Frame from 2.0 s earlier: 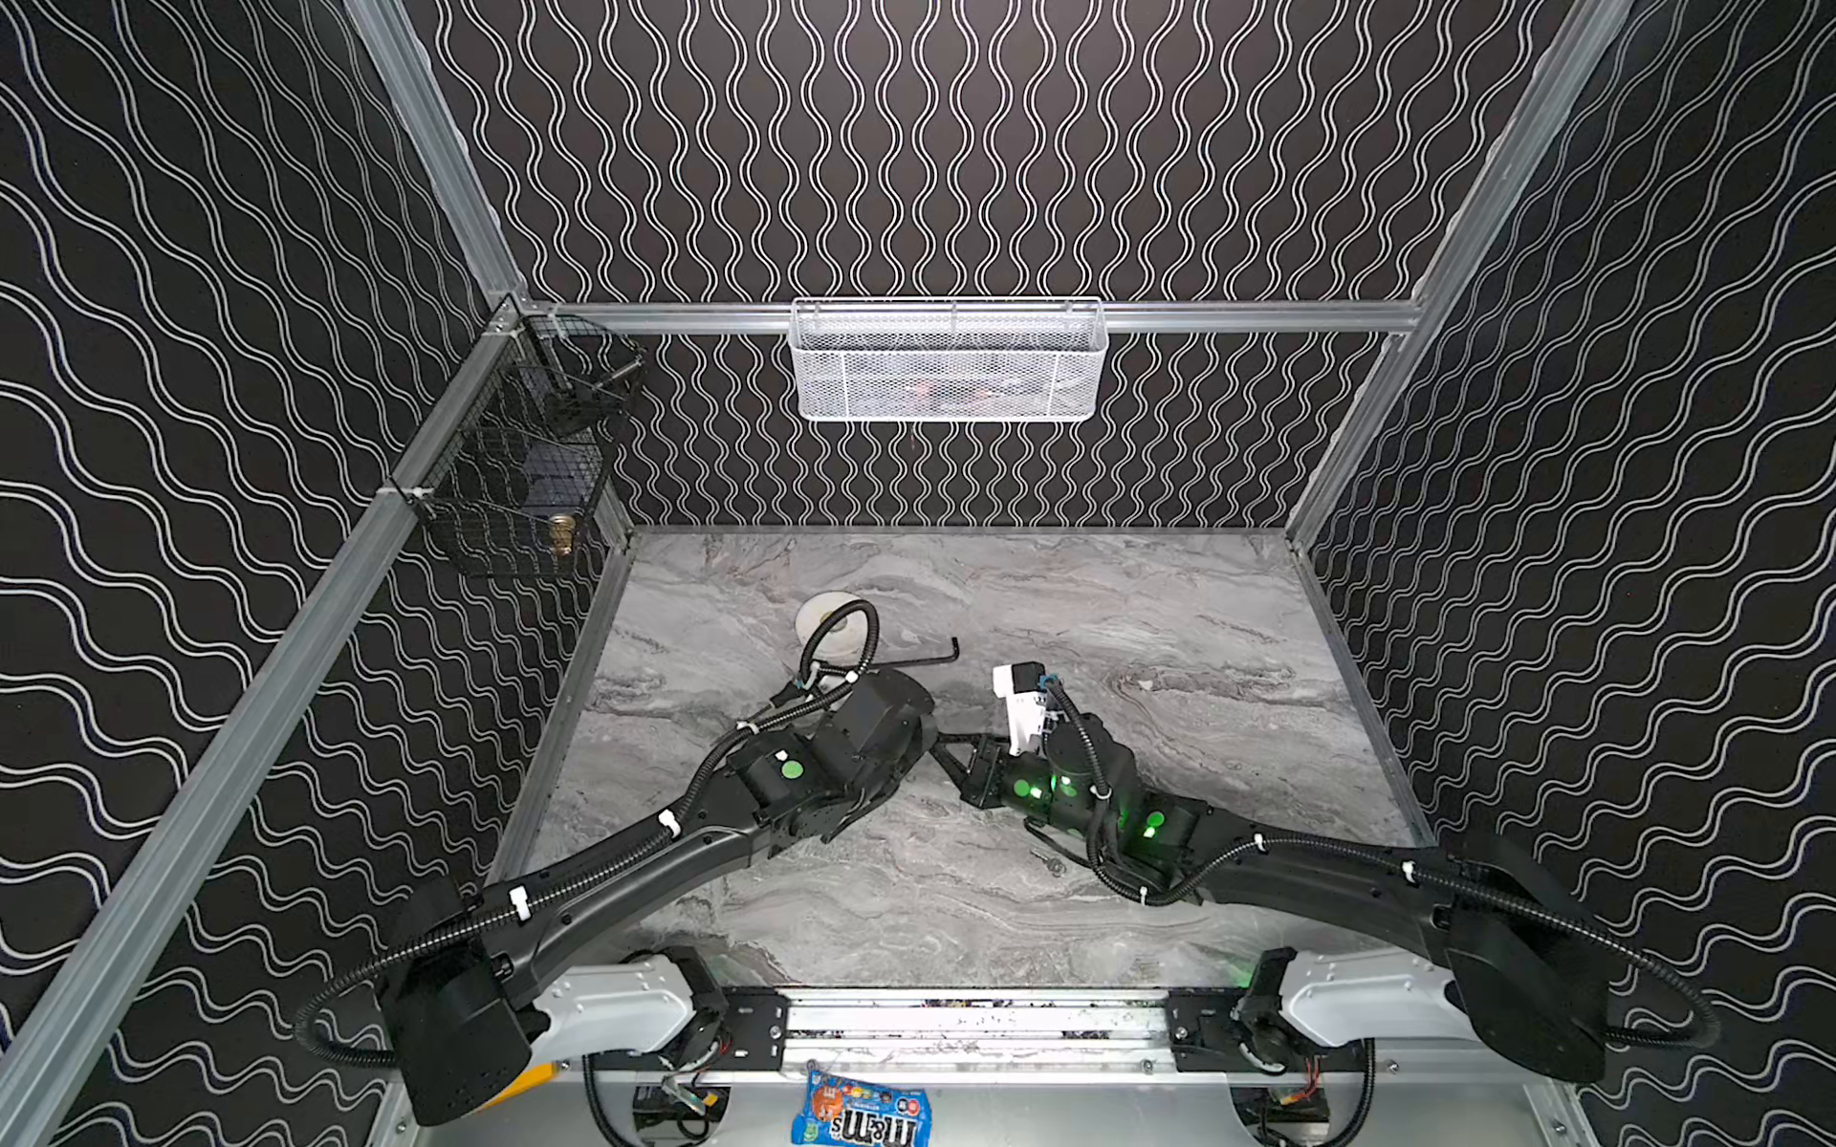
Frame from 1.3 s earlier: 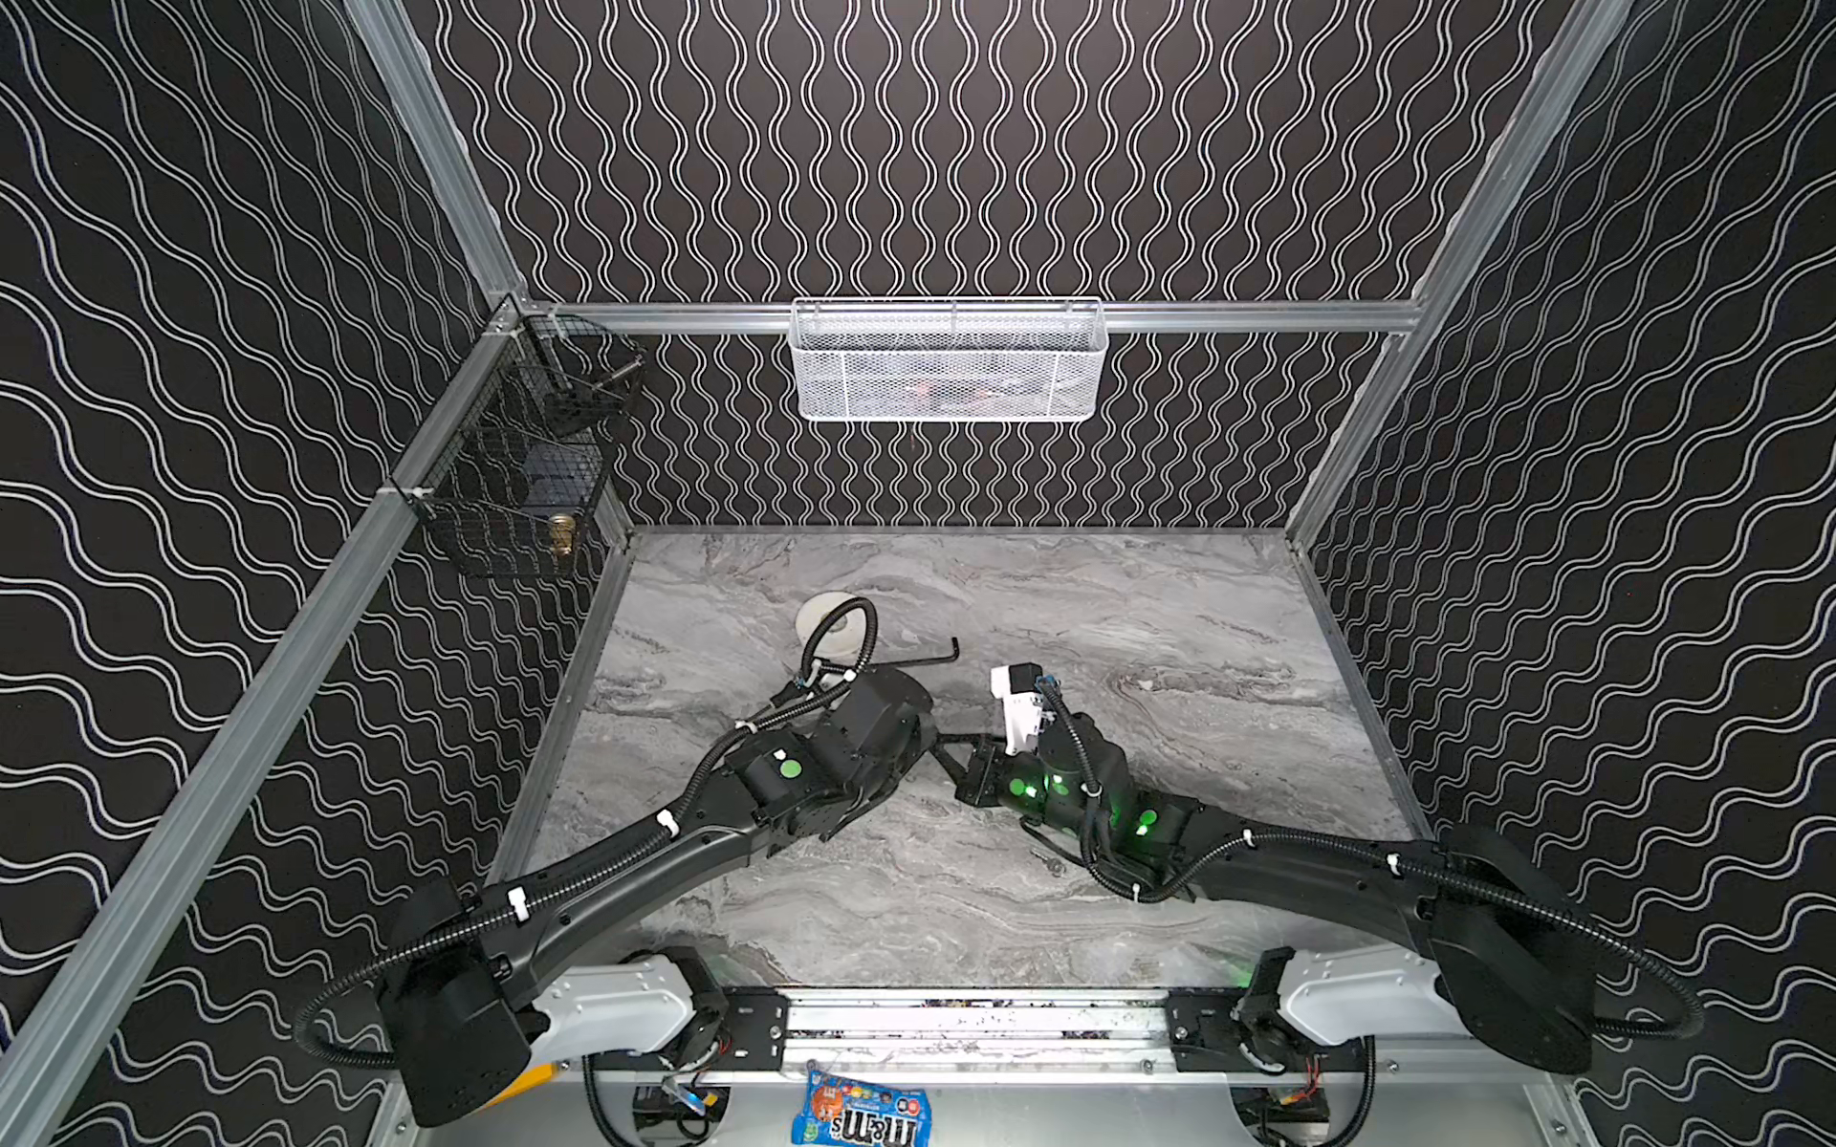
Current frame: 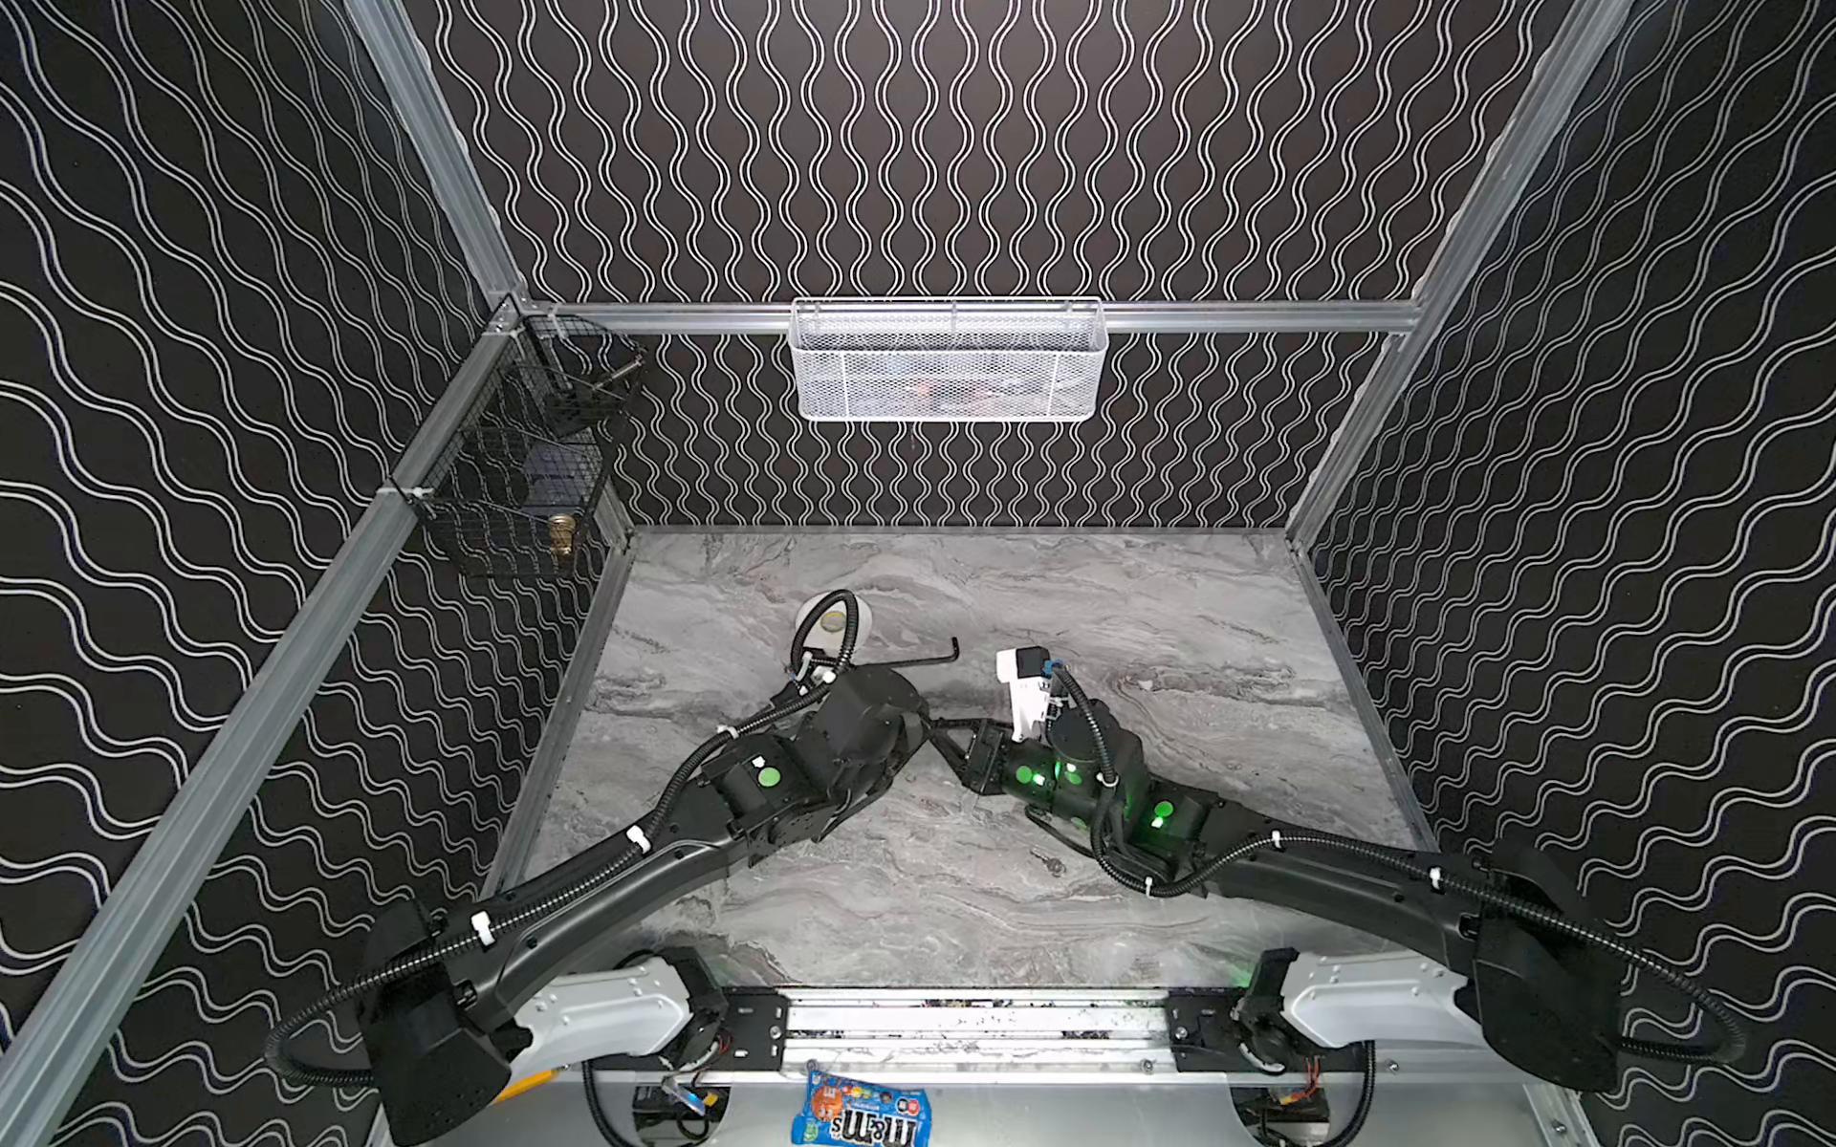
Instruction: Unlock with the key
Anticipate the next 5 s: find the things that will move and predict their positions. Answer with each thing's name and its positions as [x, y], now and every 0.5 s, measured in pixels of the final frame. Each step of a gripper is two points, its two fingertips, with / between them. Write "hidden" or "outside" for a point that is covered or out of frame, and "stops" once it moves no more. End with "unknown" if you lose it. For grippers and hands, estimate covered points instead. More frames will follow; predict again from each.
robot's left gripper: [912, 717]/[924, 703] [911, 715]/[923, 701] [915, 712]/[926, 698] [926, 705]/[937, 691] [910, 706]/[922, 693] [857, 738]/[875, 736] [863, 753]/[881, 760] [884, 758]/[901, 768] stops
robot's right gripper: [928, 724]/[935, 724] [925, 721]/[927, 721] [928, 716]/[928, 716] [935, 712]/[935, 712] [933, 706]/[941, 711] [963, 685]/[991, 685] [936, 699]/[971, 694] [900, 709]/[937, 699] [888, 714]/[928, 701] stops

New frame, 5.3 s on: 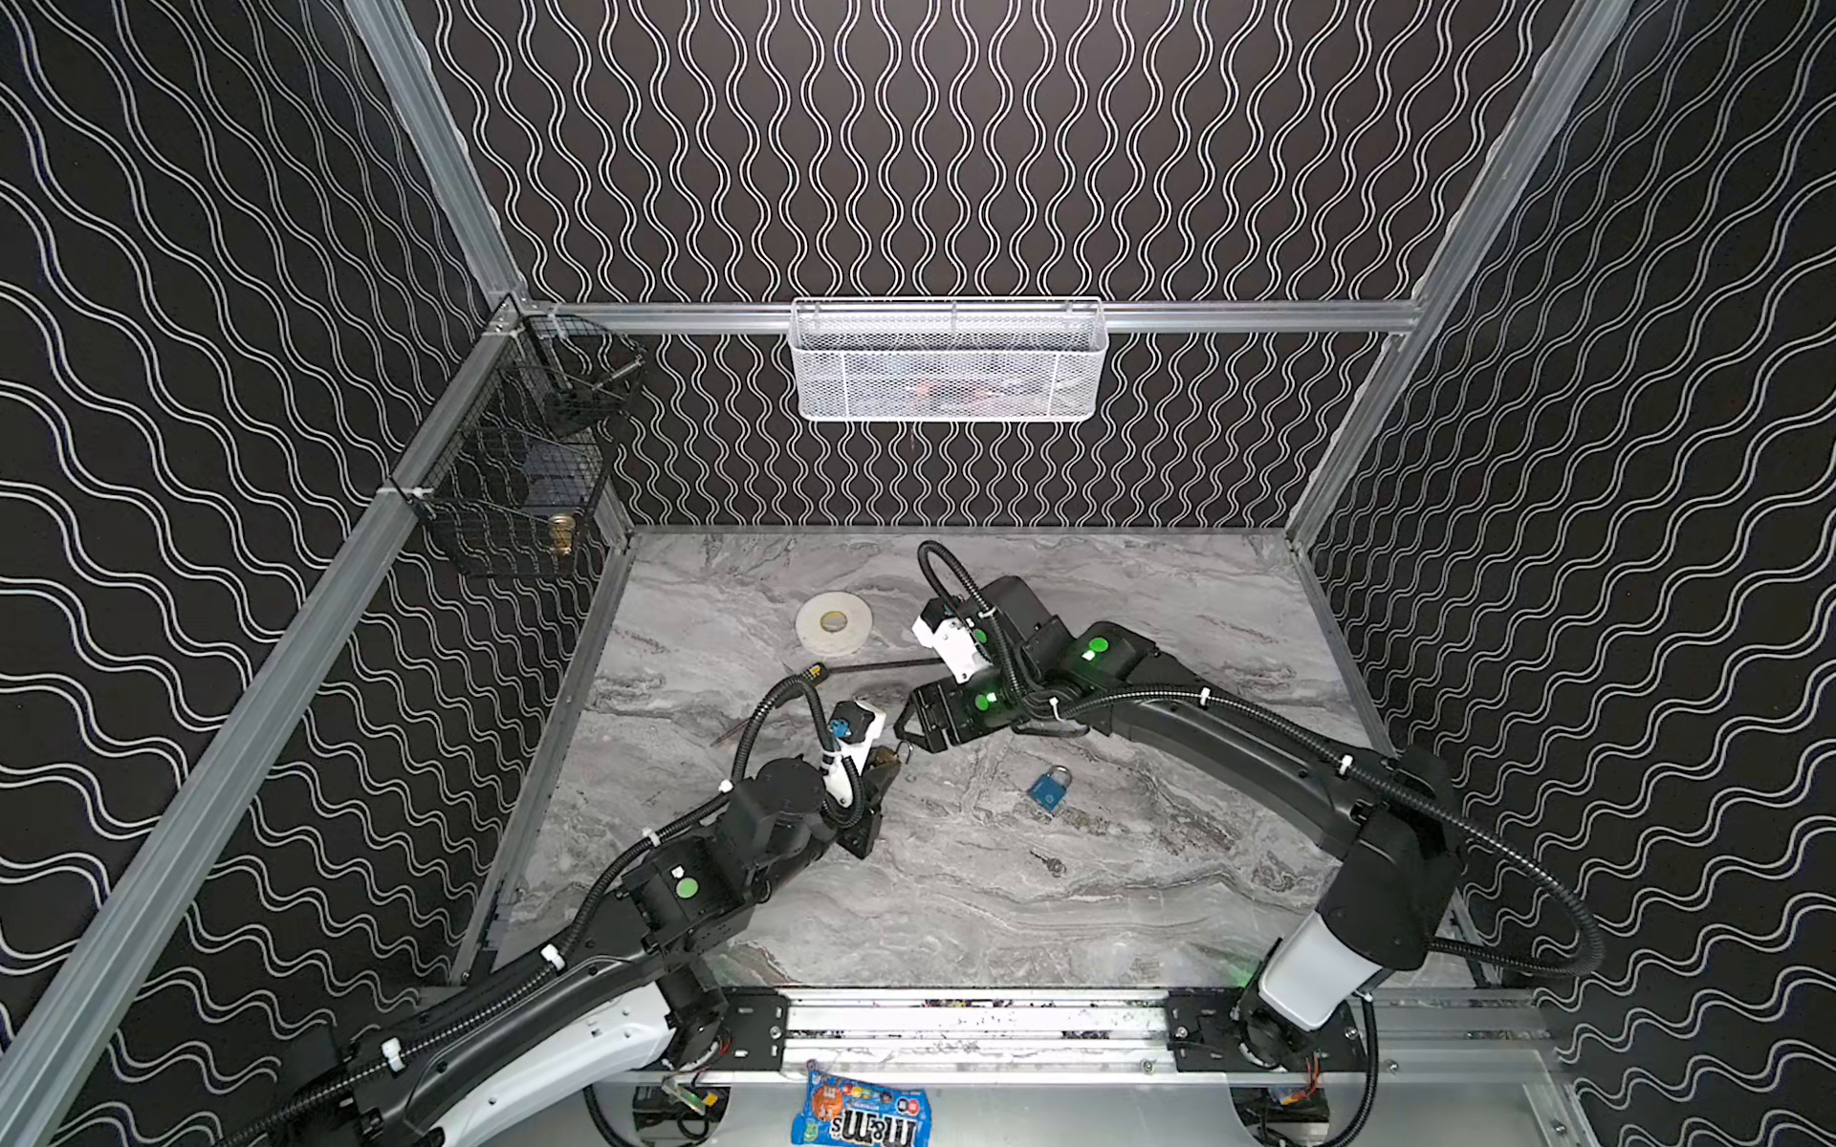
brass padlock: [886, 760] hidden hidden hidden hidden hidden [855, 843] hidden hidden hidden hidden
robot's left gripper: [881, 755]/[897, 765] [875, 765]/[892, 774] [864, 831]/[881, 837] [867, 845]/[893, 854] [845, 840]/[912, 861] [840, 832]/[905, 837] [864, 797]/[919, 791] [907, 808]/[963, 804] stops
robot's right gripper: [897, 726]/[941, 707] [927, 716]/[976, 698] [947, 655]/[1006, 647] [965, 619]/[1022, 621] [968, 617]/[1021, 622] [965, 613]/[1017, 620] [997, 673]/[1052, 679] [1044, 815]/[1086, 821] [1043, 865]/[1066, 870] [1044, 862]/[1053, 865] [1046, 857]/[1047, 857]

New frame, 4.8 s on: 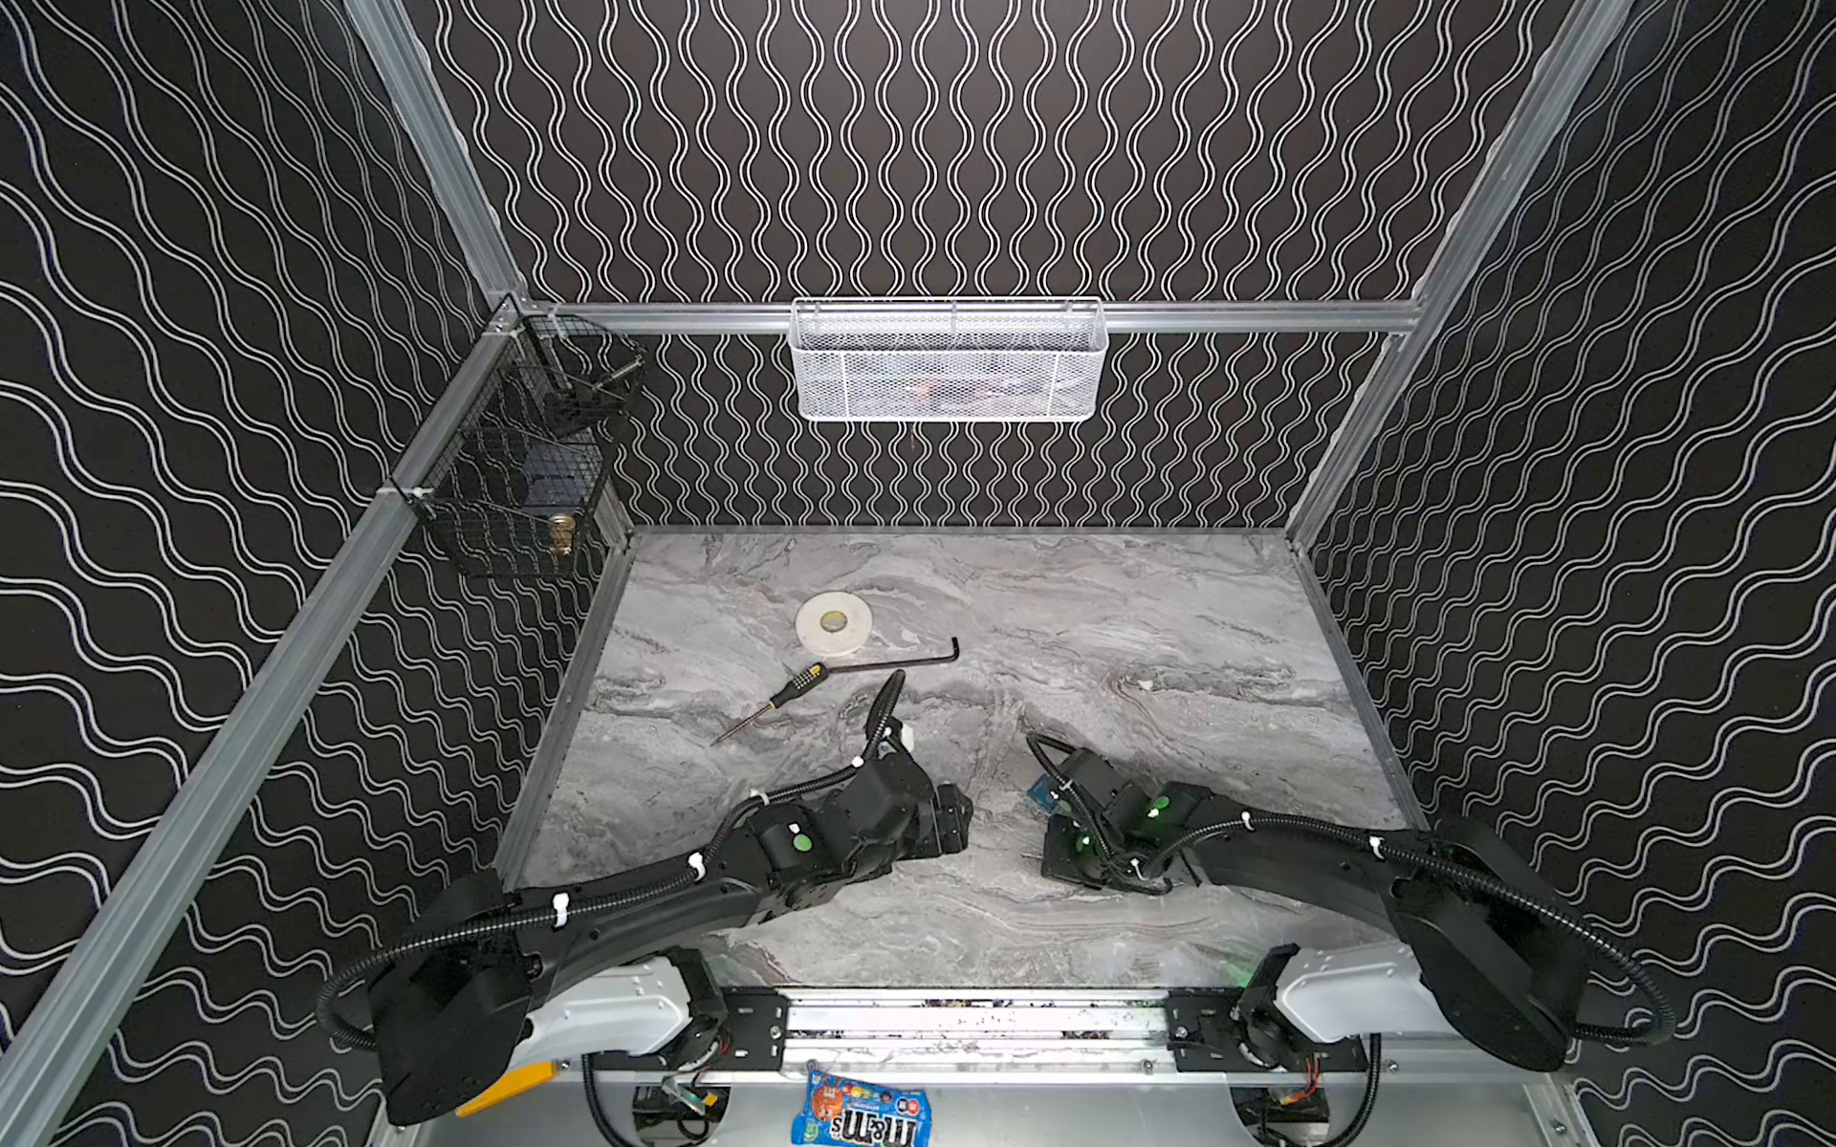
small silver key: [1047, 863] [1031, 850] [1011, 820] [1002, 808] [995, 800] [995, 777] [1013, 738] [1029, 731] stops
robot's left gripper: [911, 815]/[971, 808] [929, 816]/[983, 797] [953, 804]/[995, 784] [981, 785]/[1004, 775] [992, 776]/[998, 773] [995, 772]/[996, 771] [1009, 716]/[1010, 716] [1039, 711]/[1040, 712] [1045, 709]/[1046, 710] stops
robot's right gripper: [1048, 859]/[1048, 859] [1036, 844]/[1036, 844] [1014, 814]/[1014, 814] [1004, 800]/[1004, 800] [1000, 799]/[1000, 799] [996, 794]/[1001, 797] [1019, 736]/[1037, 735] [1032, 741]/[1041, 732] stops

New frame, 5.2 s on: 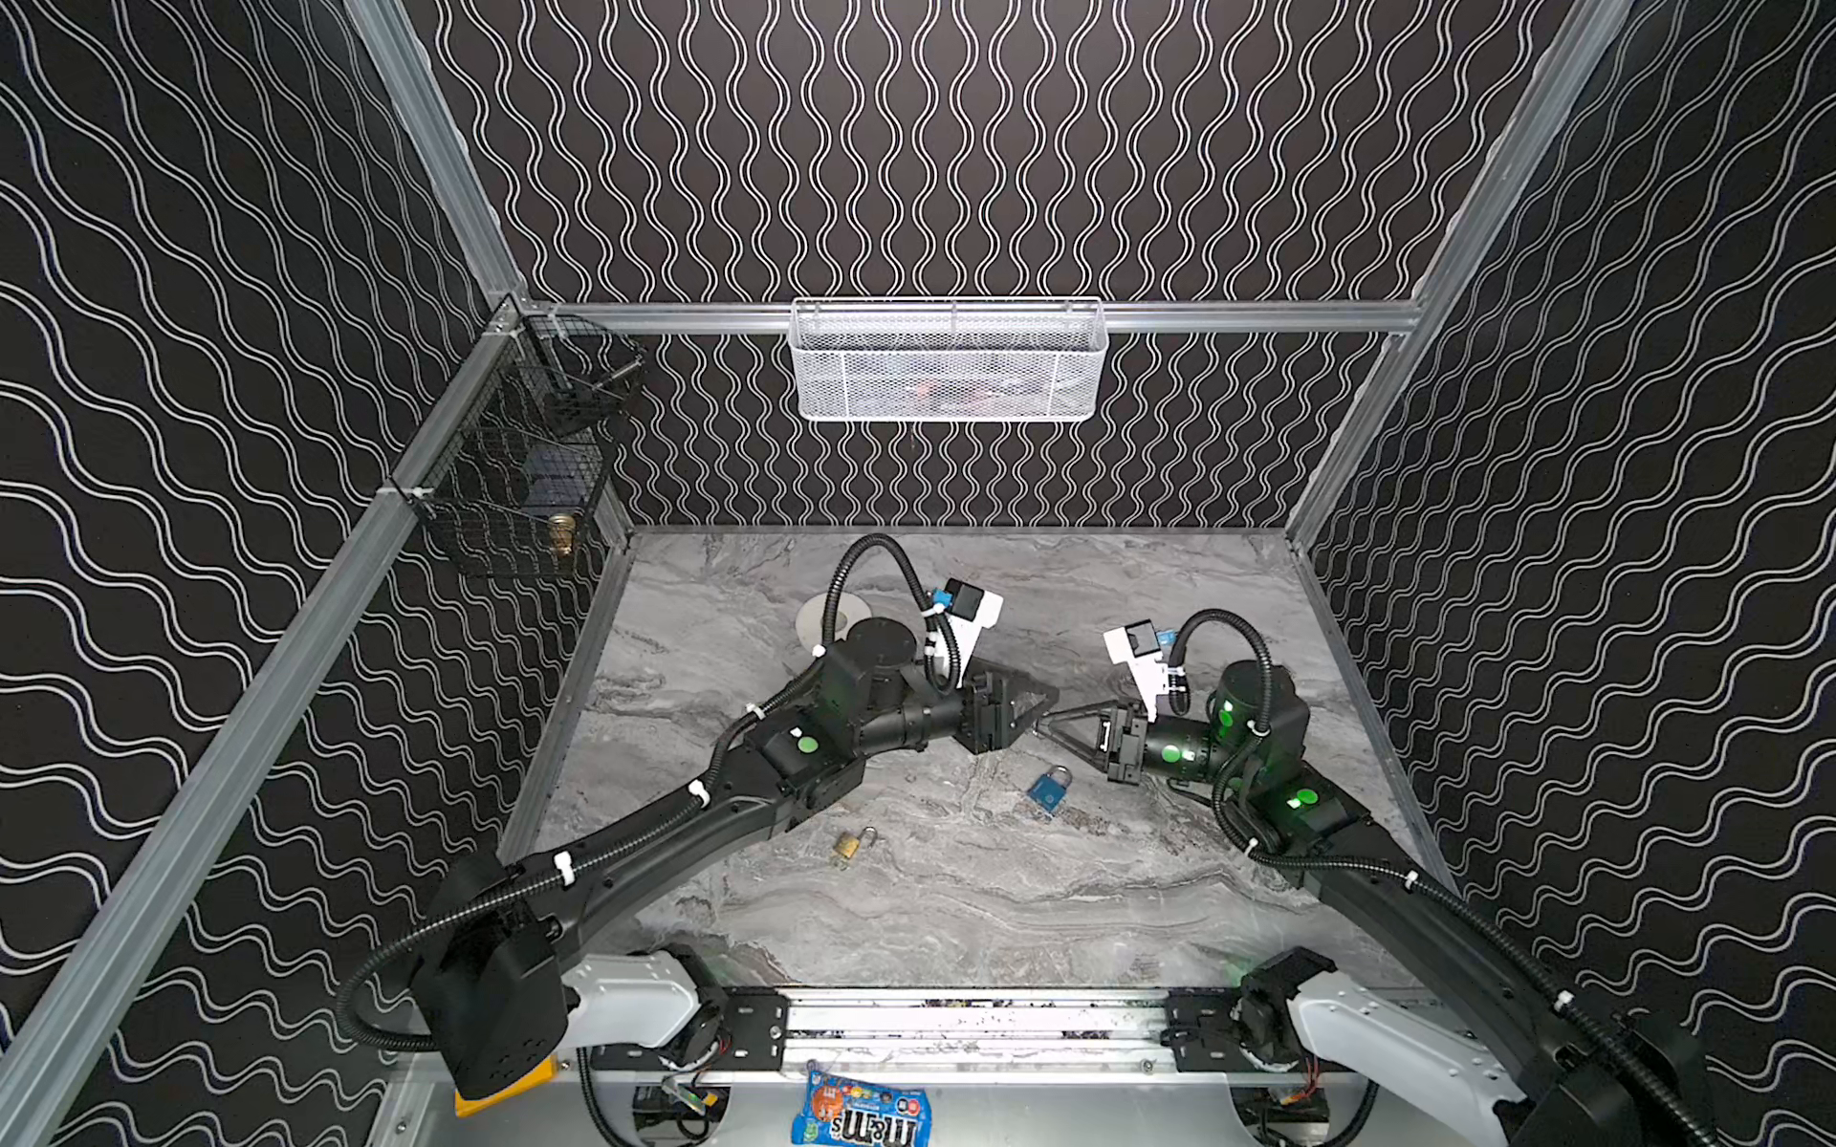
small silver key: [1038, 717] [1087, 711] [1129, 727] hidden hidden hidden hidden [1093, 748] [1049, 788] [1010, 823] hidden
robot's left gripper: [1029, 679]/[1057, 694] [996, 696]/[1047, 710] [1028, 756]/[1080, 784] [1033, 776]/[1079, 802] [1030, 785]/[1072, 807] [1031, 787]/[1064, 804] [1033, 789]/[1058, 802] [1000, 788]/[1027, 797] [960, 772]/[988, 765] [952, 765]/[977, 751] [950, 767]/[974, 752]
robot's right gripper: [1040, 724]/[1040, 723] [1102, 710]/[1103, 710] [1136, 726]/[1137, 727] [1138, 736]/[1139, 736] [1138, 740]/[1139, 741] [1135, 741]/[1136, 742] [1134, 740]/[1135, 740] [1129, 734]/[1129, 734] [1048, 797]/[1049, 797] [996, 817]/[997, 817] [976, 801]/[977, 802]

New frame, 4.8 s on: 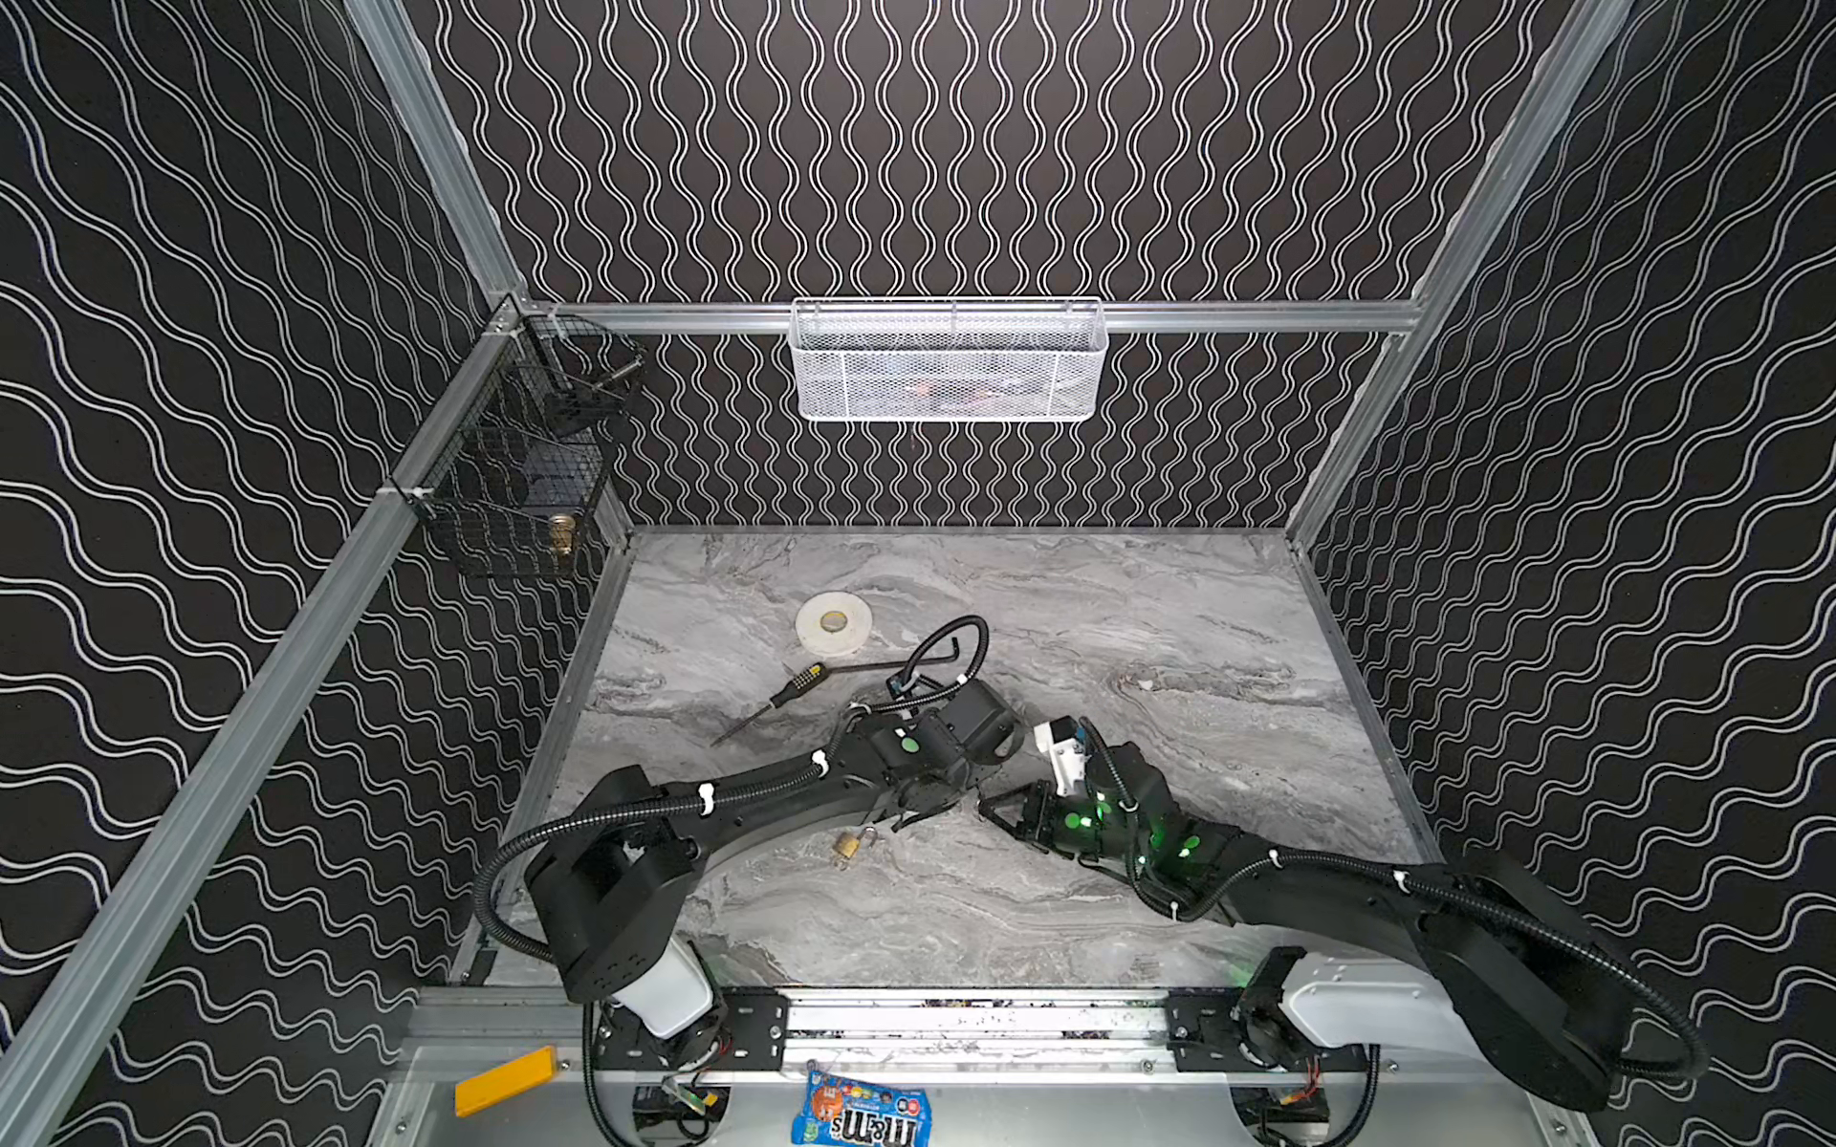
robot's right gripper: [980, 802]/[981, 802] [975, 794]/[975, 794] [974, 793]/[974, 793] [970, 795]/[970, 795] [970, 791]/[971, 791] [979, 781]/[980, 781] [989, 776]/[990, 777] [983, 775]/[983, 775] [980, 763]/[980, 763] stops

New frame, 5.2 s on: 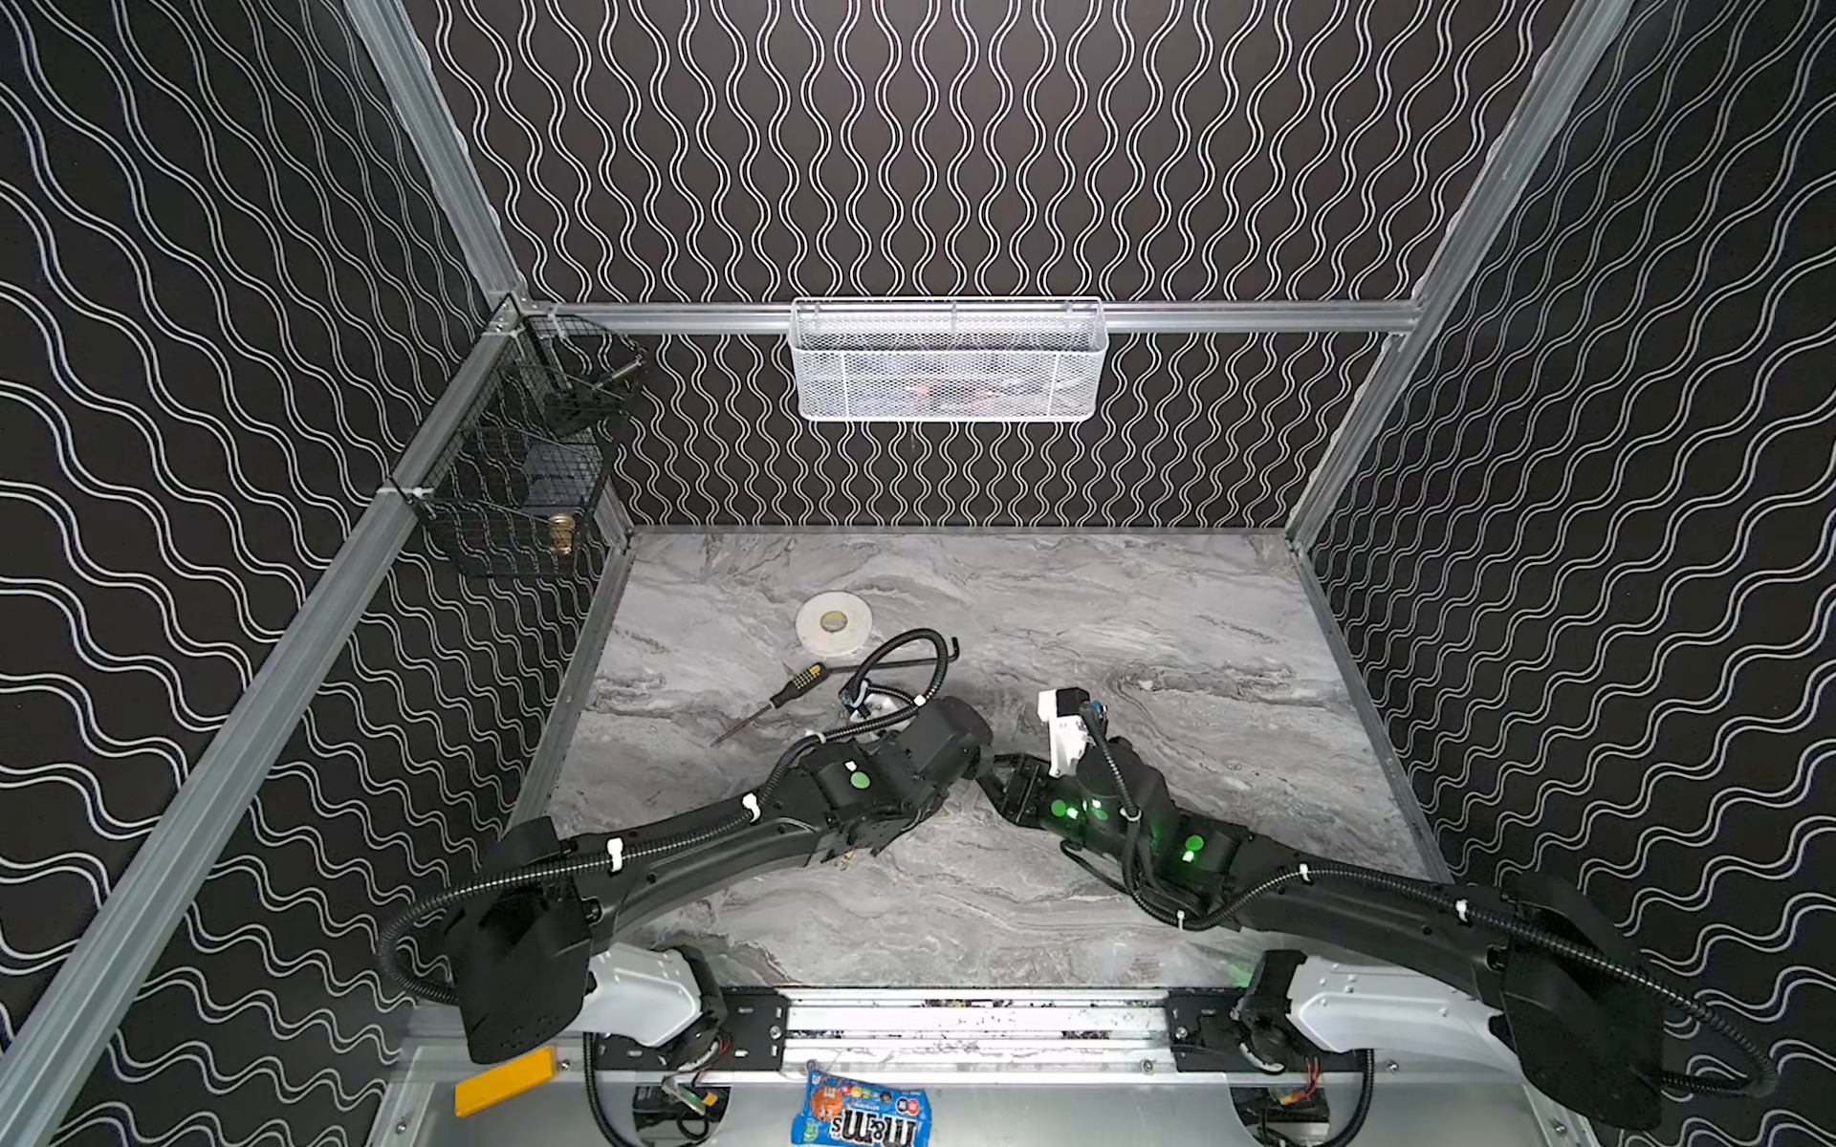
robot's left gripper: [938, 748]/[958, 728] [939, 744]/[958, 723] [938, 745]/[957, 724] [935, 745]/[953, 724] [939, 742]/[954, 720] [943, 739]/[957, 716] [941, 739]/[956, 716] [943, 735]/[958, 712] [918, 707]/[938, 689] [888, 722]/[916, 727] [899, 735]/[925, 753]
robot's right gripper: [970, 758]/[980, 759] [966, 749]/[972, 751] [963, 745]/[963, 746] [957, 745]/[957, 745] [959, 743]/[959, 743] [963, 740]/[963, 740] [961, 741]/[961, 741] [960, 737]/[961, 741] [971, 732]/[982, 742] [978, 707]/[1013, 711] [954, 711]/[994, 705]

